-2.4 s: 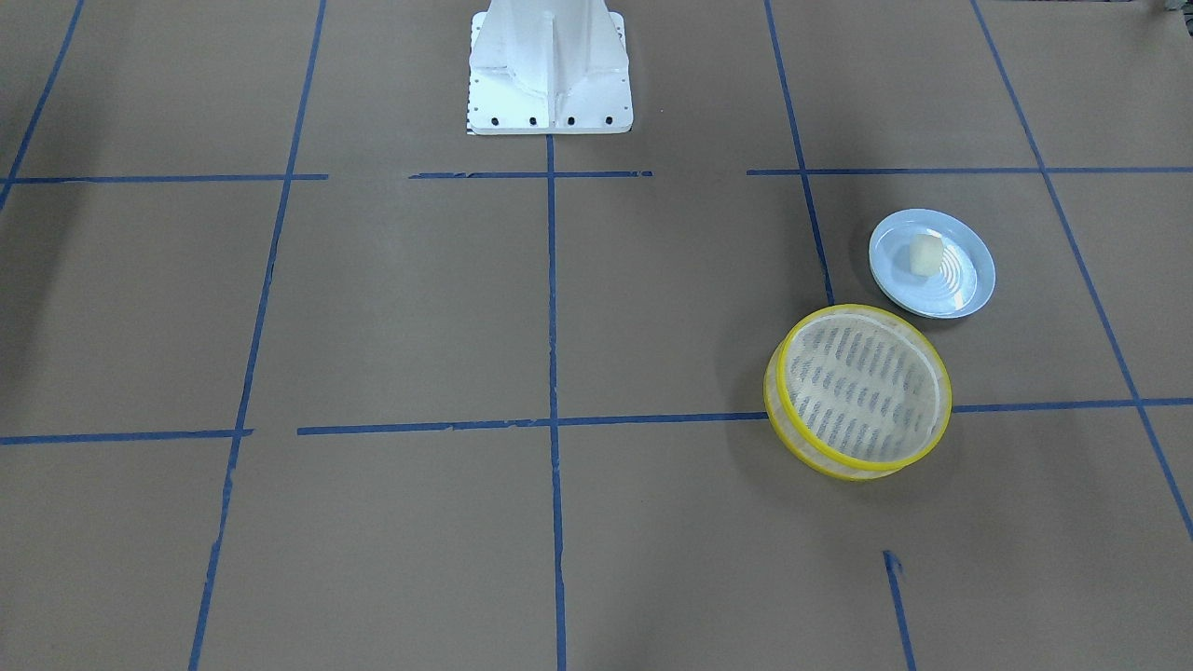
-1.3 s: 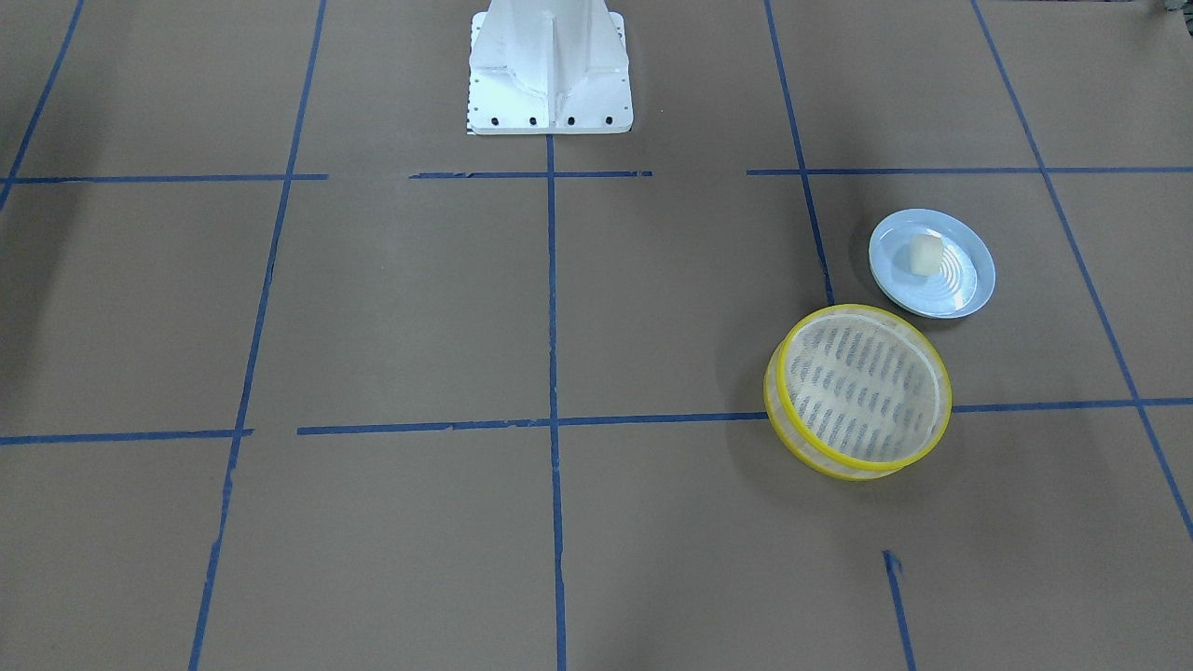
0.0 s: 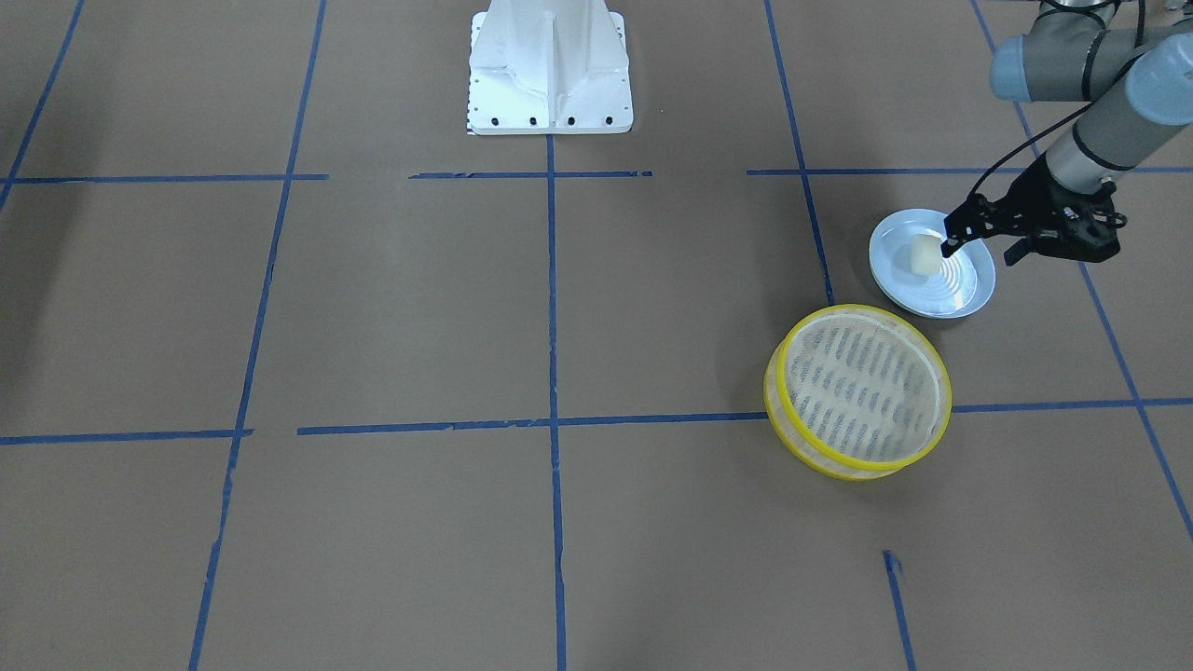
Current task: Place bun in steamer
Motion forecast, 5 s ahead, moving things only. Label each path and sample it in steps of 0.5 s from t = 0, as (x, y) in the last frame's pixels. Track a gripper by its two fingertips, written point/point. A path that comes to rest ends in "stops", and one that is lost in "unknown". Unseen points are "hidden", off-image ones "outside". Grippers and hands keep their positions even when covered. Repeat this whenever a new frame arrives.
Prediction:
small white bun: (925, 255) (925, 255) (925, 255) (925, 255) (925, 255) (920, 269) (908, 301) (896, 333) (882, 353) (866, 363) (857, 366)
robot's left gripper: (1003, 261)/(945, 253) (965, 253)/(909, 248) (959, 255)/(906, 251) (953, 260)/(903, 255) (944, 264)/(903, 260) (930, 261)/(913, 259) (927, 254)/(910, 252) (925, 316)/(906, 316) (869, 362)/(852, 363) (863, 367)/(845, 368) (866, 371)/(848, 372)

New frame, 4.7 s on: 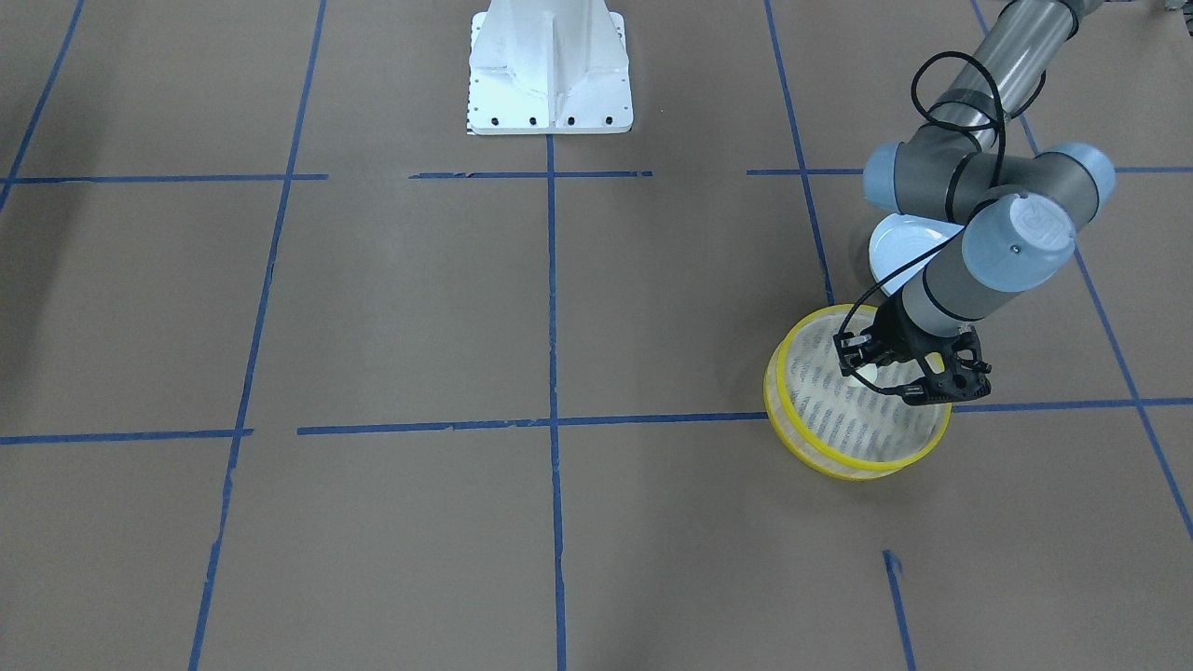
robot's left gripper: (864, 368)/(846, 370) (866, 371)/(847, 373) (868, 371)/(843, 373) (890, 375)/(851, 378) (1045, 353)/(977, 357) outside outside outside outside stops

